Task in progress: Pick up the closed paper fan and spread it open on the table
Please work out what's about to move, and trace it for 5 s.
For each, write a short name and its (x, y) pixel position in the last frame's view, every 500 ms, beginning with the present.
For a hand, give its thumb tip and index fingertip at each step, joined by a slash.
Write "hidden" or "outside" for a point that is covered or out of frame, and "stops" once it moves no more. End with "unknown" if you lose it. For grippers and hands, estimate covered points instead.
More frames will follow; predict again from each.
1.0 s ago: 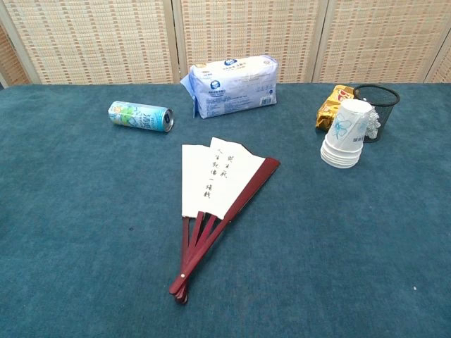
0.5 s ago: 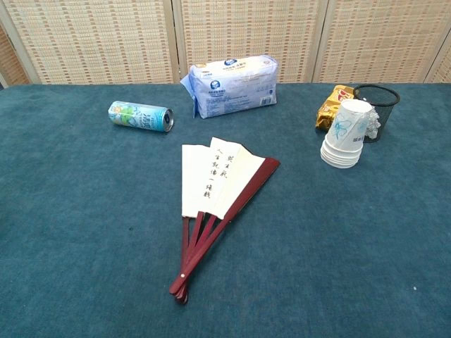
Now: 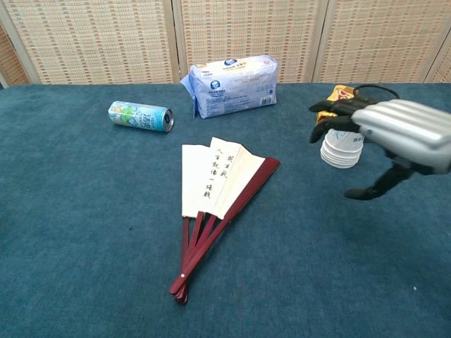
paper folding fan with dark red ribs: (215, 197) (215, 197) (211, 195) (205, 188) (185, 145) (152, 89) (124, 77) (108, 80) (89, 84) (76, 88) (75, 93)
left robot hand: outside outside outside outside outside outside (36, 150)/(45, 122) (58, 136)/(57, 110) (73, 133)/(59, 110) (79, 131)/(57, 113) (81, 121)/(58, 110)
right robot hand: (345, 194)/(311, 141) (255, 209)/(234, 177) (238, 210)/(225, 193) (232, 189)/(225, 178) (212, 124)/(208, 114) (179, 56)/(177, 40) (149, 42)/(150, 26) (131, 48)/(133, 31) (112, 55)/(116, 38) (100, 59)/(105, 43) (99, 66)/(104, 49)

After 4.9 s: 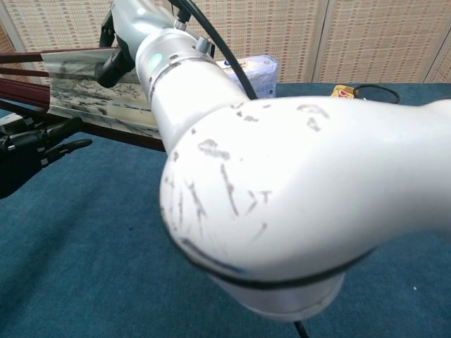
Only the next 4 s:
paper folding fan with dark red ribs: (75, 94) (77, 90) (90, 77) (112, 65) (126, 63) (146, 79) (192, 135) (221, 177) (228, 205)
left robot hand: (82, 122)/(58, 111) (77, 115)/(58, 106) (58, 110)/(44, 96) (25, 84)/(14, 71) outside (6, 89)/(5, 70) (26, 148)/(29, 108) (27, 174)/(32, 126) (16, 180)/(21, 129)
right robot hand: (99, 66)/(104, 50) (99, 63)/(104, 46) (115, 40)/(120, 23) (148, 15)/(150, 4) (171, 19)/(170, 5) (196, 53)/(187, 32) (242, 132)/(208, 91) (295, 207)/(242, 136) (342, 267)/(271, 182)

